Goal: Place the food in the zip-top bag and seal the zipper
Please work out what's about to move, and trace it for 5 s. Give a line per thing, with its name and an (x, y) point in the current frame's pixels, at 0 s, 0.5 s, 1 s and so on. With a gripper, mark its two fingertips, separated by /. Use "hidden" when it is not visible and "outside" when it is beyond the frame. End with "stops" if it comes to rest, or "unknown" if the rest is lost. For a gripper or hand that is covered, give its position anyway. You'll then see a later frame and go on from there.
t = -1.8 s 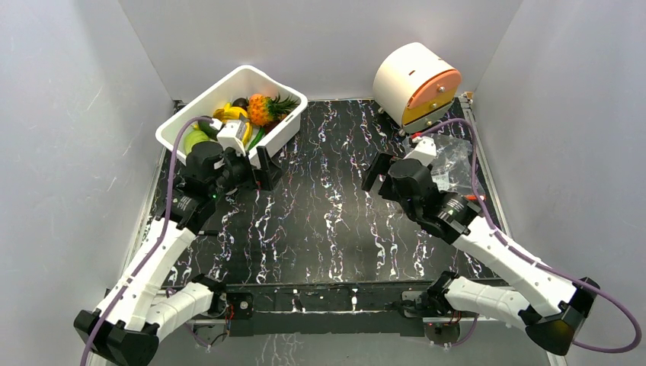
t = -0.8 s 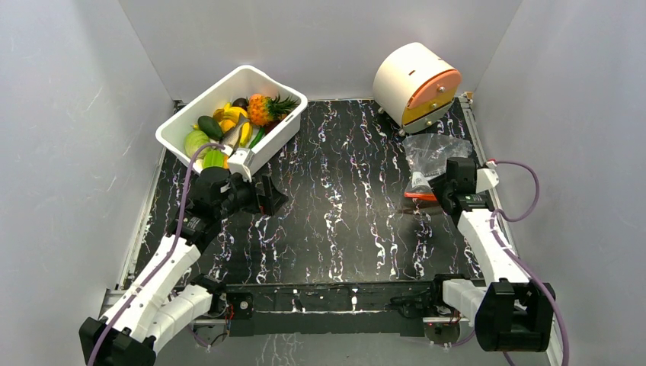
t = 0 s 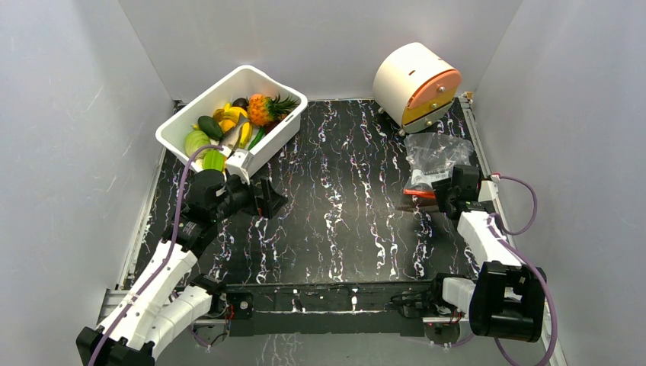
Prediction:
clear zip-top bag with orange zipper: (439, 166) (440, 165) (436, 162) (410, 167) (378, 174) (343, 181) (322, 184) (316, 183) (315, 181) (322, 178) (324, 183)
robot's left gripper: (265, 191)/(288, 199) (266, 191)/(289, 200) (269, 193)/(291, 202) (268, 185)/(290, 193) (275, 174)/(295, 179) (301, 187)/(319, 193) (306, 188)/(323, 197) (309, 193)/(319, 198) (310, 195)/(310, 195) (312, 193)/(312, 193) (313, 199)/(313, 199)
robot's right gripper: (436, 185)/(438, 193) (433, 191)/(435, 200) (435, 189)/(435, 189) (434, 171)/(434, 171) (386, 177)/(386, 177) (355, 180)/(355, 180) (326, 182)/(326, 182) (320, 184)/(320, 184) (336, 175)/(342, 180) (342, 180)/(347, 186) (339, 185)/(340, 185)

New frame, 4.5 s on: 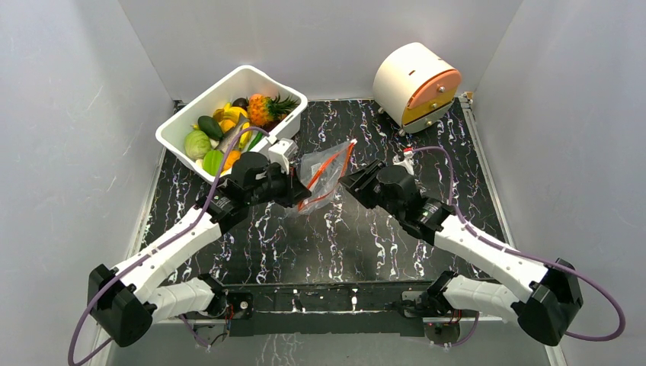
clear zip-top bag with orange zipper: (322, 178) (324, 183) (335, 185) (337, 191) (332, 197) (329, 188) (333, 188) (346, 195) (375, 191) (382, 201) (370, 210)
robot's left gripper: (312, 194)/(312, 194) (313, 199)/(314, 199) (305, 181)/(325, 188) (312, 176)/(332, 184) (314, 183)/(327, 188) (302, 180)/(302, 180) (302, 185)/(306, 186) (295, 183)/(317, 191) (277, 168)/(304, 173) (248, 159)/(276, 155) (214, 138)/(237, 131)
robot's right gripper: (341, 180)/(346, 186) (340, 185)/(340, 185) (349, 183)/(349, 183) (341, 185)/(341, 185) (337, 188)/(337, 188) (355, 176)/(355, 176) (354, 180)/(354, 180) (362, 189)/(362, 189) (396, 180)/(396, 180) (367, 199)/(367, 199) (349, 198)/(349, 198)

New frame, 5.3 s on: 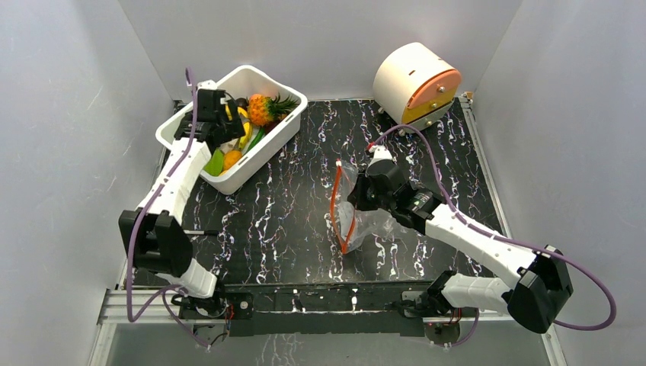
clear zip-top bag with orange zipper: (364, 208) (364, 210) (364, 211) (364, 209) (364, 207) (364, 206) (364, 207) (364, 209) (364, 209) (352, 207) (340, 205)
light green cabbage: hidden (197, 145) (197, 145) (196, 145) (196, 146) (199, 144) (206, 138) (211, 130) (262, 148) (291, 168) (318, 187)
robot's left gripper: (212, 139)/(235, 131) (185, 141)/(207, 133) (187, 142)/(211, 134) (186, 143)/(210, 133) (186, 142)/(203, 136) (188, 142)/(203, 137) (193, 142)/(207, 136) (195, 130)/(208, 123) (215, 132)/(227, 126) (278, 160)/(285, 158) (306, 185)/(309, 184)
robot's right gripper: (349, 198)/(349, 198) (347, 200)/(347, 200) (347, 200)/(347, 200) (348, 199)/(348, 199) (349, 198)/(349, 198) (351, 196)/(351, 196) (352, 195)/(352, 195) (352, 197)/(352, 197) (351, 198)/(351, 198) (350, 196)/(350, 196) (336, 190)/(336, 190)

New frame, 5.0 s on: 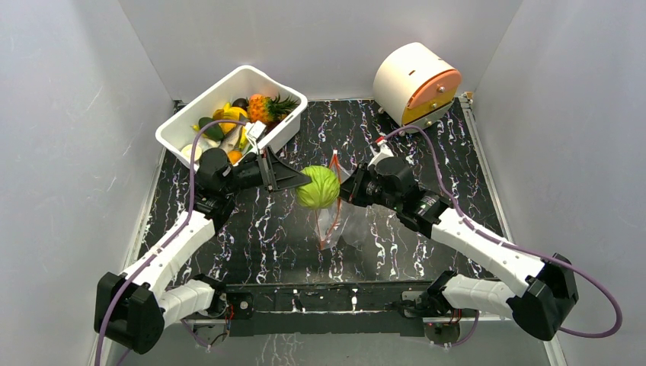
clear zip-top bag with orange zipper: (340, 205) (338, 202) (344, 202) (348, 198) (342, 194) (337, 195) (327, 196) (322, 203) (321, 213) stops
light green cabbage: (318, 187) (319, 194) (314, 199) (312, 201) (313, 204) (313, 202) (307, 194) (310, 204) (317, 222) (322, 227) (323, 226)
robot's left gripper: (311, 182)/(311, 182) (311, 189)/(316, 189) (304, 193)/(312, 193) (307, 198)/(314, 197) (308, 198)/(314, 197) (305, 197)/(313, 194) (299, 194)/(307, 190) (290, 190)/(304, 181) (278, 191)/(296, 189) (300, 196)/(312, 196) (309, 190)/(322, 191)
robot's right gripper: (333, 191)/(333, 191) (334, 192)/(334, 192) (332, 189)/(332, 189) (322, 189)/(322, 189) (315, 197)/(315, 197) (312, 203)/(312, 203) (305, 200)/(305, 200) (310, 192)/(310, 192) (319, 189)/(319, 189) (325, 199)/(325, 199) (326, 193)/(326, 193)

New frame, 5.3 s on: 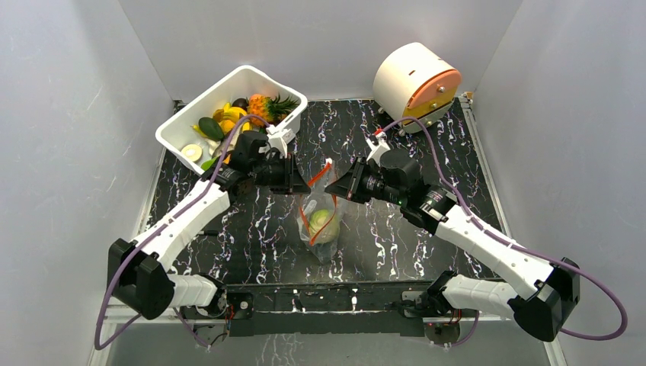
clear zip-top bag with orange zipper: (321, 214) (332, 206) (344, 198) (348, 196) (348, 198) stops
light green cabbage: (323, 225) (336, 220) (349, 214) stops
robot's left gripper: (310, 191)/(311, 191) (308, 177)/(308, 177) (322, 171)/(322, 171) (296, 175)/(311, 175) (256, 153)/(276, 152) (222, 137)/(244, 132) (204, 130)/(219, 122) (203, 138)/(220, 128) (207, 137)/(224, 126) (203, 134)/(220, 125) (206, 135)/(219, 128)
robot's right gripper: (327, 189)/(327, 189) (355, 183)/(355, 183) (374, 170)/(374, 170) (361, 187)/(361, 187) (354, 188)/(354, 188) stops

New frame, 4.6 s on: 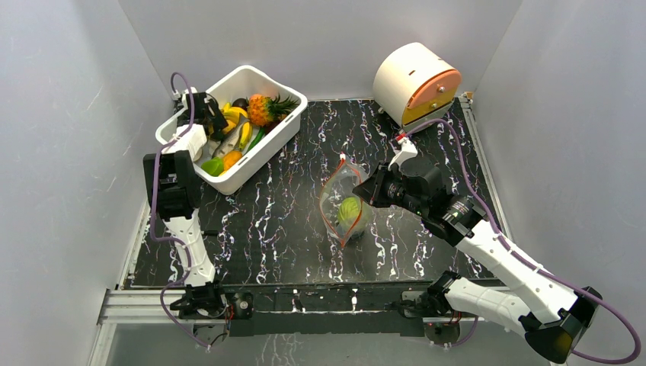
dark green avocado: (213, 128) (214, 129) (212, 125) (215, 122) (236, 137) (273, 154) (305, 172) (323, 184) (326, 194) (328, 211) (328, 211)
robot's left gripper: (203, 134)/(220, 125) (206, 135)/(219, 128) (203, 131)/(216, 124) (206, 125)/(220, 118) (229, 140)/(241, 135) (264, 155)/(272, 153) (306, 174)/(312, 174) (324, 190)/(330, 190) (323, 195)/(333, 195) (321, 193)/(333, 193) (316, 181)/(330, 183)
robot's right gripper: (354, 190)/(354, 190) (354, 189)/(354, 189) (355, 190)/(355, 190) (356, 189)/(356, 189) (355, 189)/(355, 189) (347, 187)/(347, 187) (343, 184)/(343, 184) stops

